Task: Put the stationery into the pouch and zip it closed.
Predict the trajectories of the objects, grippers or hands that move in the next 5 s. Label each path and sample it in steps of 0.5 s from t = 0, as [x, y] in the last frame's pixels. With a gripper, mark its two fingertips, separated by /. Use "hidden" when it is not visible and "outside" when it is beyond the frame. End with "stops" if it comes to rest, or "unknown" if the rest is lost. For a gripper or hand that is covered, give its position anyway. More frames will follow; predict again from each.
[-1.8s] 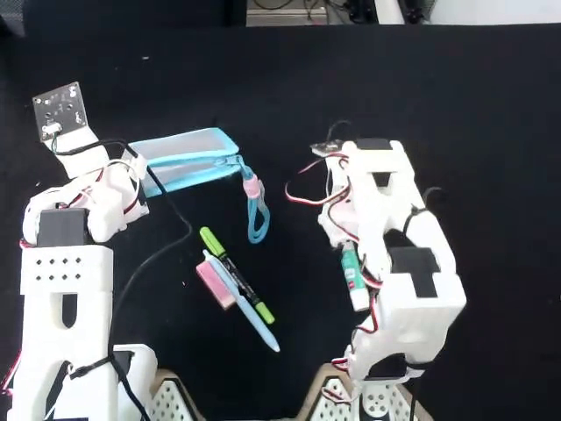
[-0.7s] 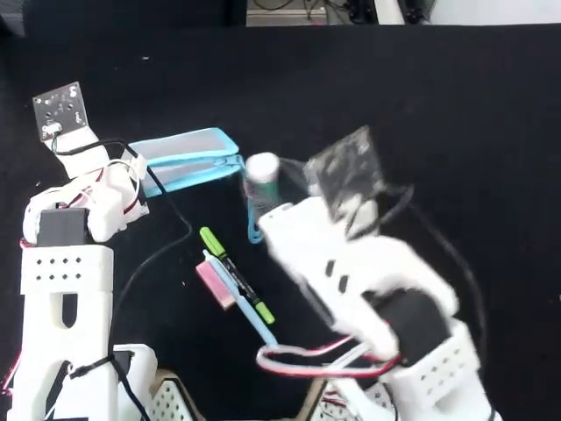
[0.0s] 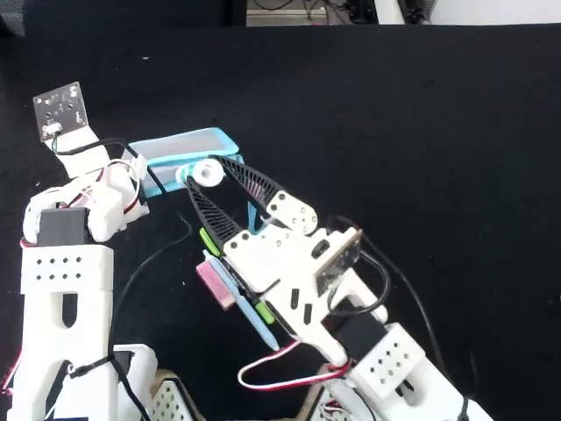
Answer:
green and white glue stick: [199, 174] [191, 160] [221, 160] [320, 189] [334, 248] [335, 265] [333, 265] [330, 265] [305, 223] [250, 191] [227, 188]
right gripper: [187, 177]/[211, 156] [175, 159]/[201, 142] [206, 160]/[236, 143] [309, 191]/[333, 185] [324, 247]/[345, 243] [324, 265]/[347, 262] [320, 243]/[352, 240] [318, 237]/[339, 234] [288, 203]/[312, 194] [230, 185]/[257, 169] [208, 184]/[231, 167]

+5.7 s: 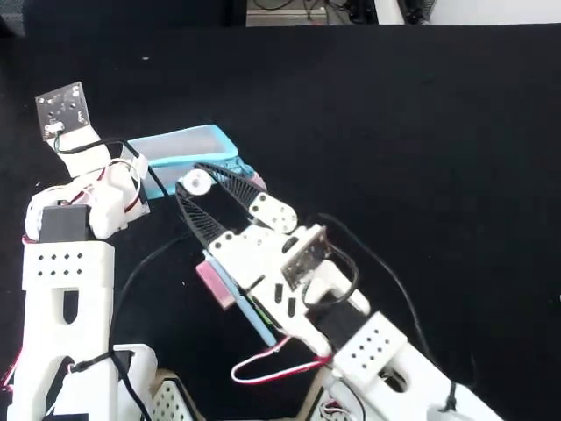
blue mesh zipper pouch: [182, 160] [182, 160] [182, 160] [182, 159] [182, 159] [179, 159] [159, 158] [135, 156] [120, 155] stops
green and white glue stick: [195, 183] [191, 173] [197, 163] [188, 171] hidden hidden hidden hidden hidden hidden hidden
green and black marker: [237, 275] [237, 275] [237, 275] [237, 275] [237, 275] [237, 275] hidden hidden hidden [238, 275] [248, 267]
left gripper: [135, 184]/[132, 175] [135, 184]/[132, 175] [135, 184]/[132, 175] [135, 184]/[132, 175] [135, 184]/[132, 175] [131, 183]/[129, 173] [113, 182]/[110, 172] [93, 180]/[89, 171] [81, 180]/[76, 171] stops
right gripper: [177, 183]/[195, 164] [173, 171]/[193, 153] [181, 161]/[201, 142] [178, 171]/[205, 145] [204, 187]/[240, 153] [231, 260]/[251, 245] [227, 271]/[247, 255] [222, 275]/[242, 258] [221, 275]/[241, 259] [226, 271]/[241, 259] [238, 262]/[247, 254]

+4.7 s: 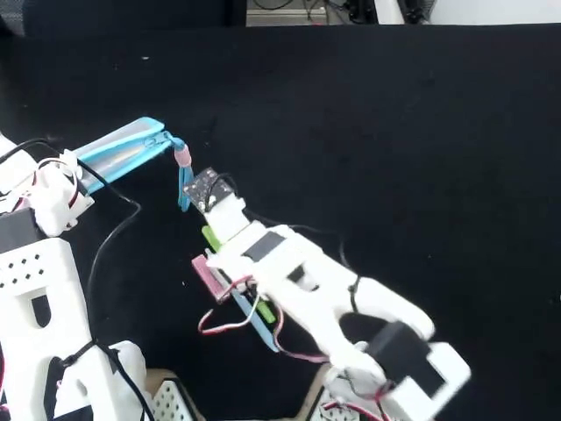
blue mesh zipper pouch: [120, 155] [120, 155] [123, 154] [123, 154] [123, 154] [139, 157] [156, 160] [173, 163] [193, 169] stops
green and black marker: [238, 275] [254, 261] [346, 250] [347, 265] [347, 265] [312, 240] [278, 216] [243, 191] [213, 191] [206, 181] [199, 174]
left gripper: [81, 180]/[76, 171] [81, 180]/[76, 171] [84, 179]/[80, 170] [84, 179]/[80, 170] [84, 179]/[80, 170] [98, 181]/[94, 172] [111, 182]/[108, 173] [124, 184]/[122, 175] [146, 186]/[144, 176] stops
right gripper: [227, 270]/[237, 262] [245, 256]/[254, 249] [338, 240]/[350, 237] [337, 251]/[350, 247] [330, 223]/[346, 219] [297, 210]/[314, 201] [264, 196]/[283, 182] [231, 183]/[251, 164] [202, 189]/[219, 172] [191, 177]/[209, 159] [181, 168]/[198, 149]

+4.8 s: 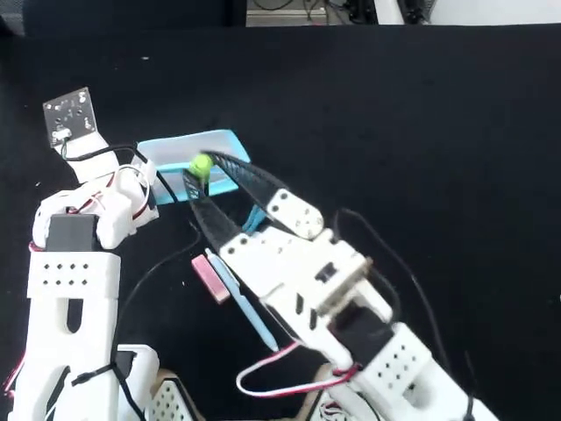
blue mesh zipper pouch: [191, 166] [191, 165] [191, 165] [191, 168] [192, 168] [193, 166] [193, 167] [193, 167] [193, 165] [193, 155] [193, 145]
green and black marker: [202, 175] [193, 172] [184, 168] [185, 165] [199, 179] [211, 189] [197, 190] [184, 186] [179, 175] [177, 161] [175, 147]
left gripper: [146, 183]/[145, 174] [146, 183]/[144, 174] [146, 183]/[144, 174] [147, 183]/[146, 174] [147, 183]/[145, 174] [146, 183]/[145, 174] [146, 183]/[145, 174] [146, 183]/[145, 174] [146, 181]/[145, 172] [145, 171]/[145, 162] [145, 162]/[146, 153]
right gripper: [185, 170]/[202, 151] [174, 165]/[192, 146] [164, 160]/[182, 142] [168, 156]/[187, 138] [185, 176]/[202, 159] [202, 192]/[218, 176] [195, 197]/[210, 183] [211, 186]/[235, 167] [241, 170]/[277, 145] [253, 203]/[286, 182] [265, 236]/[295, 218]

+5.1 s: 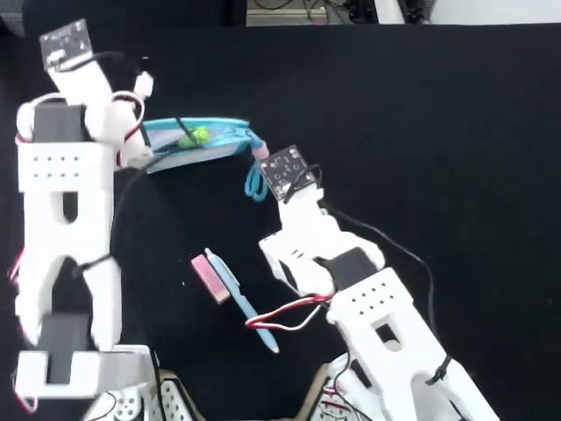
blue mesh zipper pouch: [193, 143] [191, 138] [191, 139] [197, 147] [204, 153] stops
green and black marker: [174, 144] [179, 132] [180, 135] [182, 147] [185, 158] [190, 158] [196, 156] [211, 160] [202, 161] stops
left gripper: [145, 160]/[146, 151] [142, 154]/[145, 145] [143, 156]/[146, 147] [150, 162]/[151, 153] [157, 168]/[157, 158] stops
right gripper: [267, 243]/[297, 225] [267, 243]/[297, 225] [266, 222]/[300, 203] [239, 187]/[279, 163] [205, 167]/[246, 143] [203, 165]/[234, 148] [209, 159]/[228, 150] [224, 175]/[246, 160] [211, 171]/[234, 155] [227, 176]/[253, 156] [244, 181]/[273, 156]

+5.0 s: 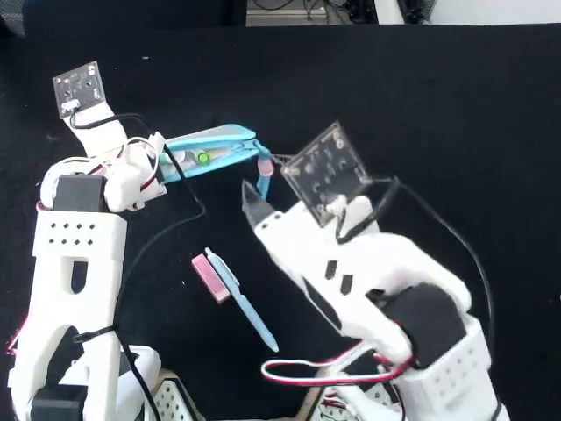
blue mesh zipper pouch: [205, 153] [201, 152] [192, 145] [186, 142] [179, 138] [180, 144] [180, 148] stops
green and black marker: [198, 159] [202, 152] [200, 140] [195, 139] [185, 131] [186, 140] [186, 147] [181, 146] stops
light blue pen: [242, 301] [242, 301] [242, 301] [242, 301] [242, 301] [242, 301] [242, 301] hidden [280, 277] [324, 258] [336, 267]
pink eraser: [210, 279] [210, 279] [210, 279] [210, 279] [210, 279] [210, 278] [209, 277] hidden [245, 252] [300, 233] [308, 233]
left gripper: [158, 168]/[157, 159] [152, 164]/[154, 155] [141, 155]/[145, 146] [138, 154]/[141, 146] [131, 150]/[134, 141] [132, 158]/[134, 149] [131, 166]/[132, 156] [127, 168]/[128, 159] stops
right gripper: [244, 181]/[273, 156] [252, 215]/[282, 193] [258, 235]/[288, 215] [236, 263]/[260, 242] [236, 264]/[260, 243] [224, 278]/[253, 256] [213, 290]/[243, 268] [214, 290]/[235, 273] [245, 269]/[266, 254] [296, 248]/[321, 238] [306, 247]/[335, 237]

